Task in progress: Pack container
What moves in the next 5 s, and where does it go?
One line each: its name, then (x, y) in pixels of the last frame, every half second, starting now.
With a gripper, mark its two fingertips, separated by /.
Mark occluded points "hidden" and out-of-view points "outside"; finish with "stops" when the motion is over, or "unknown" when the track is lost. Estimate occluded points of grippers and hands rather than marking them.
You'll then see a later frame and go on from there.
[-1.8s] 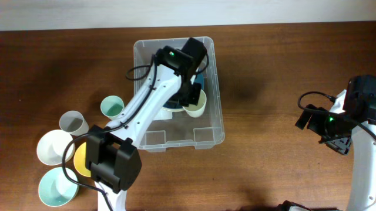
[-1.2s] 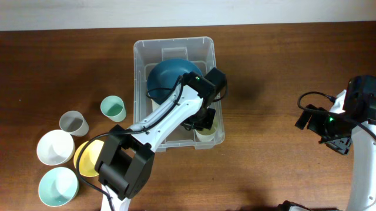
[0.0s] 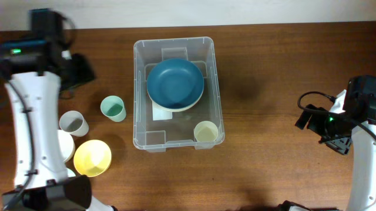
grey cup: (74, 123) (74, 123) (74, 123) (74, 123) (74, 121) (75, 119) (81, 114) (103, 90) (131, 91) (162, 107) (194, 124)
robot's left gripper: (63, 90)/(86, 78) (47, 130)/(66, 115) (51, 131)/(70, 117) (58, 134)/(76, 122) (57, 129)/(74, 119) (63, 122)/(71, 118) (73, 119)/(74, 119) (71, 87)/(71, 87) (165, 95)/(165, 95) (195, 118)/(195, 118) (193, 123)/(194, 123)

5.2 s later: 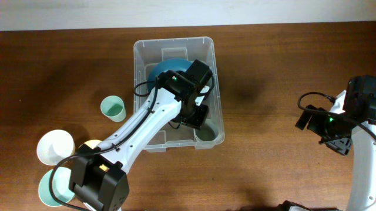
green cup: (113, 108) hidden hidden (114, 109) (116, 103) (125, 72) (177, 101) (207, 121) (207, 128) stops
robot's left gripper: (186, 121)/(201, 125) (137, 91)/(163, 92) (79, 104)/(103, 95) (94, 113)/(114, 106) (106, 113)/(106, 113) (118, 75)/(118, 75) (194, 103)/(194, 103) (198, 118)/(198, 118) (185, 115)/(207, 127) (86, 94)/(120, 85) (79, 135)/(105, 117)

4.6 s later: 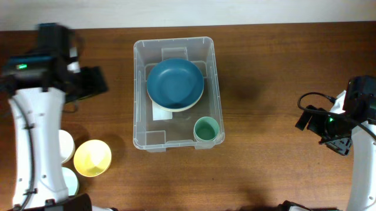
yellow bowl: (92, 158) (92, 158) (92, 158) (91, 156) (91, 148) (104, 118) (126, 107) (149, 116) (160, 124) stops
robot's left gripper: (66, 102)/(100, 88) (85, 142)/(111, 125) (93, 155)/(116, 139) (103, 144)/(106, 142) (104, 143)/(104, 143) (113, 104)/(113, 104) (166, 105)/(166, 105) (175, 118)/(175, 118) (167, 123)/(182, 125) (135, 97)/(157, 98) (41, 119)/(66, 103)

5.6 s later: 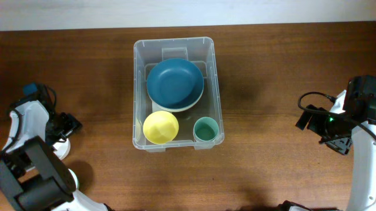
white bowl: (51, 145) (53, 147) (62, 129) (122, 109) (151, 116) (159, 124) (161, 127) stops
robot's left gripper: (57, 150)/(77, 133) (68, 140)/(70, 139) (77, 121)/(77, 121) (139, 99)/(139, 99) (171, 117)/(171, 117) (168, 121)/(178, 122) (99, 114)/(119, 103) (35, 167)/(52, 134) (60, 184)/(72, 155) (70, 182)/(79, 161) (75, 174)/(76, 170)

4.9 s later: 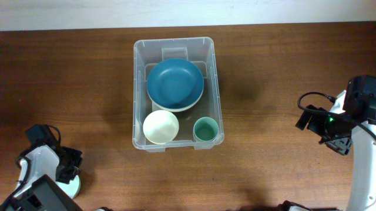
mint green bowl: (61, 184) (62, 178) (82, 124) (141, 97) (153, 117) (158, 123) stops
robot's left gripper: (74, 175)/(77, 169) (72, 162)/(72, 161) (97, 108)/(97, 108) (161, 106)/(162, 106) (170, 119)/(172, 119) (159, 114)/(173, 115) (105, 85)/(124, 81) (95, 86)/(113, 81) (97, 88)/(114, 84) (97, 88)/(114, 84) (79, 77)/(110, 69)
robot's right gripper: (297, 125)/(325, 143) (297, 125)/(325, 143) (297, 125)/(325, 143) (297, 125)/(325, 143) (297, 125)/(325, 143) (297, 124)/(325, 142) (267, 91)/(297, 98) (236, 80)/(259, 83) (217, 79)/(239, 81) (219, 79)/(242, 81) (245, 52)/(272, 56)

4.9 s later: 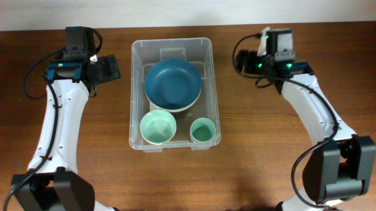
robot's left gripper: (80, 77)/(111, 69) (82, 76)/(114, 72) (74, 83)/(111, 83) (74, 135)/(112, 132) stops
robot's right gripper: (240, 55)/(266, 59) (262, 55)/(290, 61) (277, 66)/(309, 73) (286, 125)/(319, 131) (286, 133)/(319, 140) (283, 143)/(316, 150) (273, 154)/(308, 152) (265, 134)/(297, 130) (261, 130)/(293, 124) stops

